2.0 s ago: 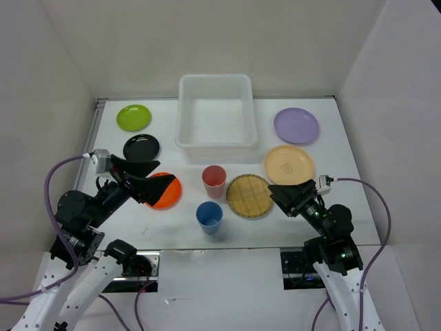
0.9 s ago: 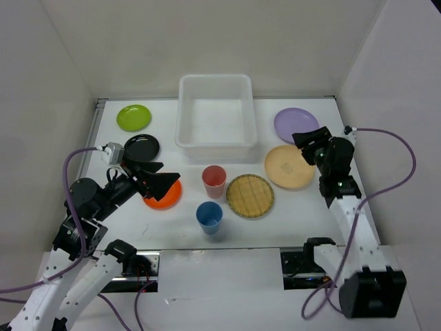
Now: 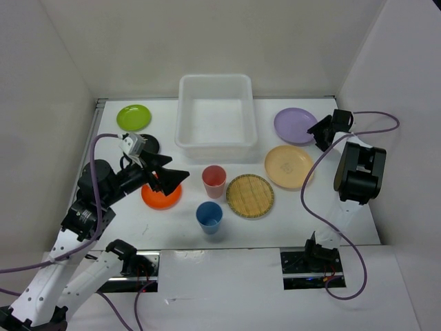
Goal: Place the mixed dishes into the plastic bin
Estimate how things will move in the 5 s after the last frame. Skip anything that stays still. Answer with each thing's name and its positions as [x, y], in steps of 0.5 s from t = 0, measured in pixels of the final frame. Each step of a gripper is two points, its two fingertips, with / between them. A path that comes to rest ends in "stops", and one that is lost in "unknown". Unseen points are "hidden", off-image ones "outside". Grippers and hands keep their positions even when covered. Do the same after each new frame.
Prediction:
purple plate: [296, 126] [296, 126] [300, 113] [305, 98] [252, 69] [209, 87] [212, 99] [212, 111] stops
robot's right gripper: [309, 132]/[317, 143] [310, 134]/[315, 142] [311, 139]/[311, 139] [318, 123]/[318, 123] [266, 78]/[266, 78] [230, 92]/[230, 92] [231, 104]/[231, 104] [230, 114]/[235, 115] [231, 93]/[242, 97] [278, 63]/[294, 70] [312, 141]/[326, 152]

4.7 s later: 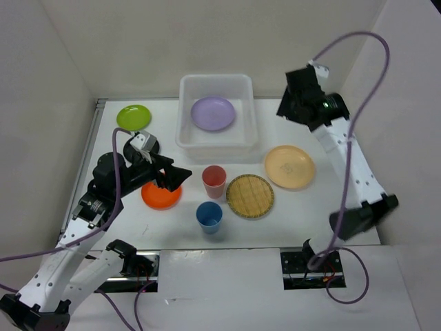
tan plate: [289, 166] [289, 166] [289, 165] [286, 163] [278, 125] [248, 99] [218, 95] [213, 99] [210, 114] stops
robot's right gripper: [287, 111]/[304, 117] [311, 158]/[322, 170] [299, 176]/[308, 187] [301, 179]/[301, 179] [319, 150]/[319, 150] [266, 104]/[266, 104] [239, 107]/[239, 107] [232, 104]/[232, 104] [228, 116]/[234, 119] [228, 80]/[244, 86] [274, 91]/[295, 99]

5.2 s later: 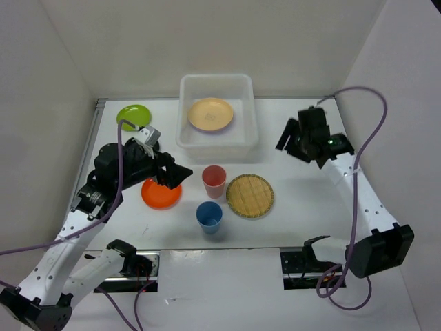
woven bamboo plate: [250, 196] [250, 196] [250, 195] [249, 192] [251, 187] [274, 180] [283, 175] [292, 158] [287, 138] [253, 108] [230, 104]
robot's right gripper: [276, 146]/[293, 154] [272, 177]/[285, 185] [266, 190]/[277, 198] [266, 195]/[270, 198] [270, 191]/[272, 192] [290, 179]/[291, 180] [301, 177]/[301, 177] [311, 160]/[311, 161] [308, 140]/[309, 140] [276, 105]/[277, 105] [246, 100]/[246, 100]

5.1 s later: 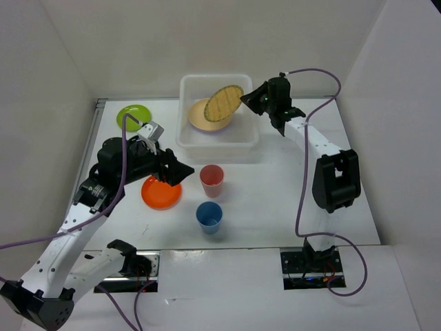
woven bamboo plate: [224, 103] [215, 109] [209, 111] stops
robot's left gripper: [177, 158]/[193, 169] [176, 159]/[192, 169] [173, 159]/[189, 170] [171, 160]/[188, 171] [166, 159]/[185, 169] [134, 128]/[158, 125] [117, 128]/[120, 124] [116, 151]/[124, 140] [129, 166]/[137, 156] [133, 168]/[140, 159] [130, 164]/[134, 157]
robot's right gripper: [241, 98]/[242, 99] [230, 103]/[230, 103] [224, 104]/[224, 105] [223, 104]/[231, 109] [217, 98]/[235, 105] [246, 75]/[274, 84] [265, 132]/[290, 139] [252, 138]/[275, 142] [250, 140]/[272, 145] [246, 141]/[268, 145] [246, 143]/[268, 146]

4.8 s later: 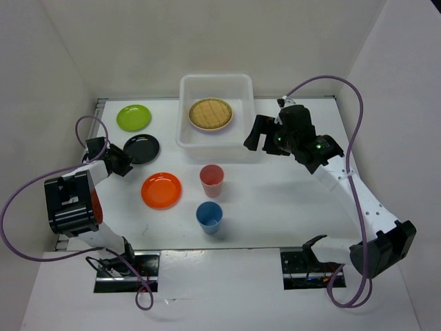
black plate: [141, 149] [141, 149] [141, 149] [140, 149] [132, 130] [179, 93] [207, 105] [215, 110] stops
robot's left gripper: [131, 166]/[136, 159] [131, 167]/[134, 159] [131, 163]/[132, 161] [131, 160]/[131, 160] [121, 143]/[121, 143] [168, 100]/[168, 100] [194, 107]/[194, 107] [200, 113]/[200, 113] [194, 114]/[203, 110] [105, 80]/[116, 70] [119, 154]/[122, 141]

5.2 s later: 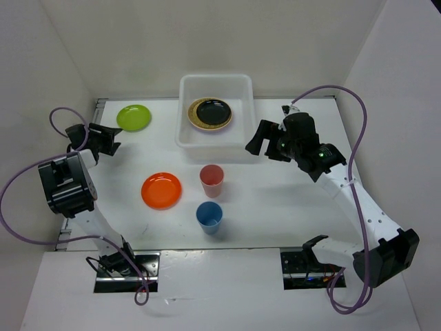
green plate: [134, 118] [134, 118] [134, 118] [134, 118] [135, 116] [132, 116] [147, 87] [204, 88] [219, 101] [216, 108] [215, 108]
robot's left gripper: [119, 142]/[121, 129] [120, 141]/[122, 128] [120, 136]/[122, 124] [124, 131]/[125, 123] [126, 128]/[126, 128] [124, 131]/[124, 131] [134, 95]/[134, 95] [194, 95]/[194, 95] [205, 112]/[205, 112] [202, 112]/[211, 103] [159, 90]/[169, 83]

